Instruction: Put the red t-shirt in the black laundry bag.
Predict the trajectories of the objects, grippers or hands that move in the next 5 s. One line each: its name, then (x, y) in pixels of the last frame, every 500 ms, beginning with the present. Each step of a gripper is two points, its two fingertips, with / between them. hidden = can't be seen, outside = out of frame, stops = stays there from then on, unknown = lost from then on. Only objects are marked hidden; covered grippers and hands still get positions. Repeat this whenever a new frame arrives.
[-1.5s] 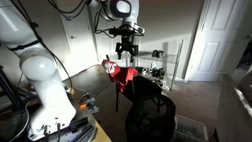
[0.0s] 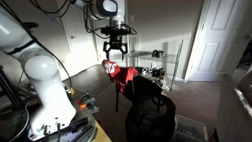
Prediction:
gripper: (122, 60)/(109, 59) (115, 51)/(102, 52) (109, 46)/(96, 49) (108, 46)/(96, 49) (108, 46)/(96, 49) (98, 43)/(87, 47) (93, 43)/(82, 47) (98, 40)/(88, 44) (104, 42)/(95, 46) (105, 45)/(96, 49) (105, 45)/(96, 49)

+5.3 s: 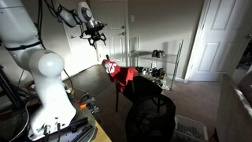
red t-shirt: (120, 74) (120, 74) (120, 74) (120, 74) (120, 74) (120, 74) (119, 73) (119, 73) (118, 69) (115, 63) (112, 60)
gripper: (105, 45)/(96, 49) (107, 45)/(98, 48) (111, 45)/(102, 49) (114, 53)/(105, 56) (116, 59)/(107, 62) (116, 61)/(109, 63) (115, 61)/(113, 62) (114, 62)/(114, 62) (112, 52)/(112, 52) (110, 39)/(110, 40) (109, 34)/(109, 34)

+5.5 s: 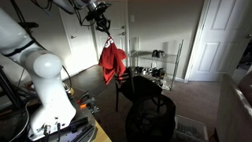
red t-shirt: (112, 60) (118, 55) (123, 51) (128, 49) (134, 47) (137, 48) (140, 50) (143, 50) (144, 49) (147, 50) (154, 57)
gripper: (110, 35)/(109, 35) (115, 30)/(115, 30) (123, 21)/(123, 21) (127, 18)/(127, 18) (134, 12)/(134, 12) (137, 11)/(137, 11) (141, 13)/(141, 13) (141, 14)/(141, 14) (142, 14)/(142, 14) (151, 8)/(151, 8) (155, 14)/(155, 14)

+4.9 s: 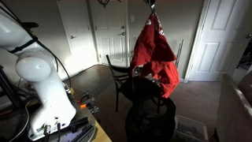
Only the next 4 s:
red t-shirt: (155, 57) (152, 56) (162, 69) (153, 122) (152, 125) stops
gripper: (154, 12)/(154, 12) (159, 16)/(159, 16) (163, 17)/(162, 17) (165, 17)/(162, 16) (165, 17)/(161, 15) stops

